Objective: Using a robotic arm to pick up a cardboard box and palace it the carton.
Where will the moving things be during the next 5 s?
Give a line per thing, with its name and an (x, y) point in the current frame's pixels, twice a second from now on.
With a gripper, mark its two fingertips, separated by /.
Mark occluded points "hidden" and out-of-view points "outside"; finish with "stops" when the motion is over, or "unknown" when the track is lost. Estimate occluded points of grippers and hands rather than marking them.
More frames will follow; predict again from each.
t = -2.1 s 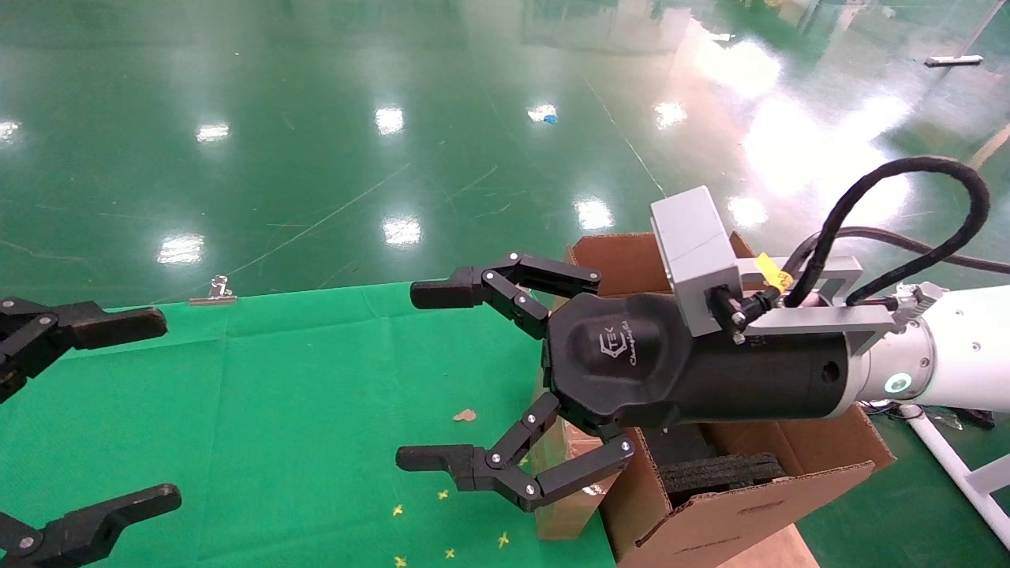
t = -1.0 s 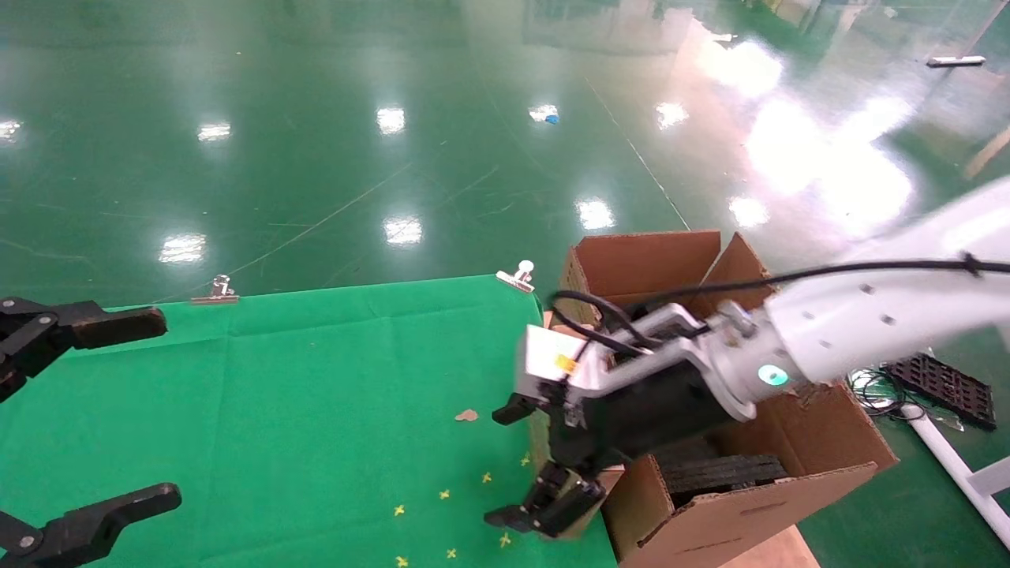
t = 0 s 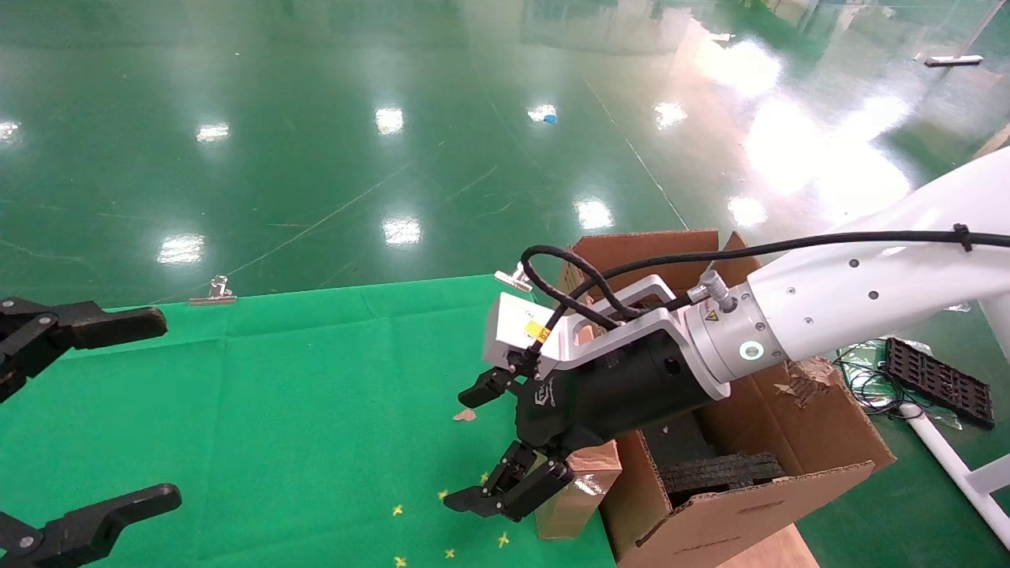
robot's right gripper: (461, 505)/(469, 423) (458, 506)/(466, 424) (457, 506)/(465, 424) (462, 505)/(469, 425) (498, 456)/(499, 384) (555, 422)/(553, 351) (599, 474)/(595, 402) (581, 426)/(590, 361) (566, 411)/(604, 372) (540, 417)/(586, 394) (541, 438)/(587, 412)

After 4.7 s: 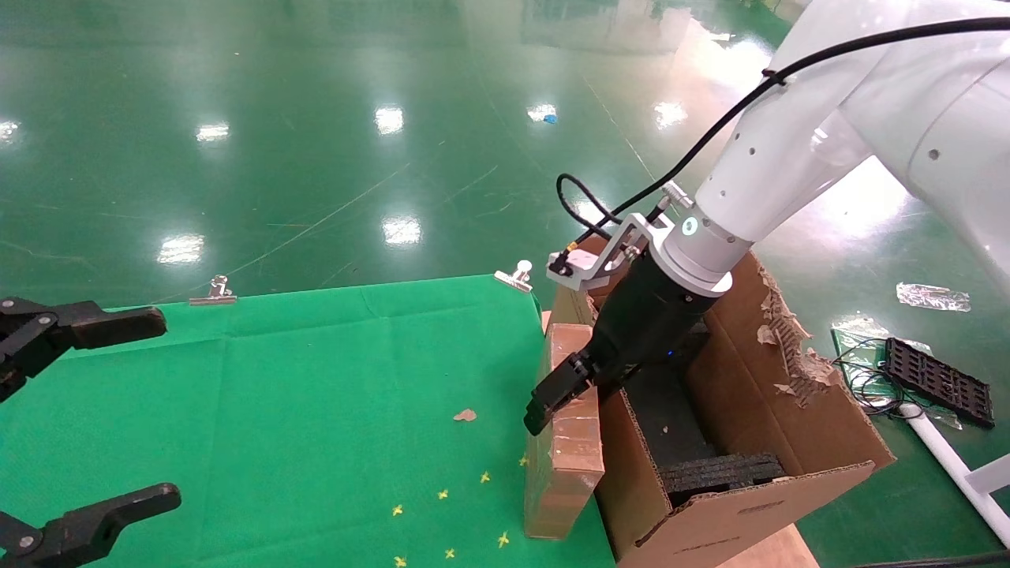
small taped cardboard box: (563, 432) (563, 432) (571, 432) (632, 308) (692, 183) (734, 262) (754, 349) (748, 370) (742, 391) (738, 404) (738, 403)
robot's left gripper: outside/(34, 398) outside/(36, 398) (59, 551)/(52, 408) (81, 506)/(76, 433) (86, 475)/(85, 457) (86, 470)/(86, 462) (86, 476)/(85, 457) (81, 506)/(76, 433) (58, 552)/(51, 408) outside/(36, 398) outside/(34, 398)
robot's right gripper: (539, 427)/(586, 403) (545, 443)/(590, 418) (559, 444)/(590, 424) (571, 345)/(583, 334) (674, 203)/(686, 196) (754, 283)/(765, 279) (770, 342)/(782, 339) (778, 367)/(790, 365) (760, 402)/(771, 401) (739, 419)/(749, 417) (737, 419)/(752, 417)

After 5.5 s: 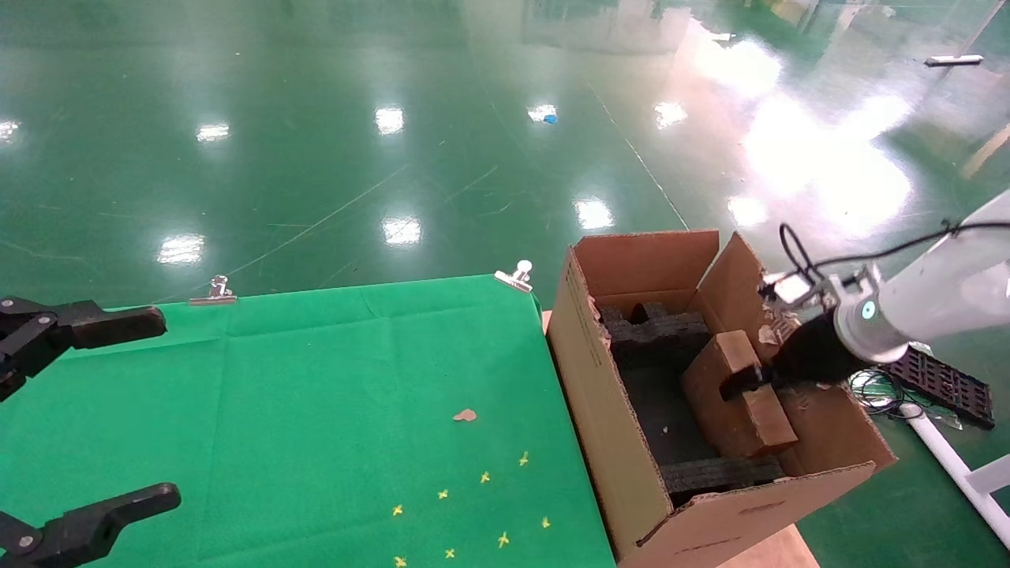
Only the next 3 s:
small taped cardboard box: (737, 402) (727, 410) (717, 418) stops
robot's right gripper: (729, 379)/(759, 373) (724, 260)/(769, 246) (669, 257)/(711, 239) (538, 323)/(570, 297) (451, 364)/(474, 319) (414, 404)/(428, 320) (422, 466)/(426, 334)

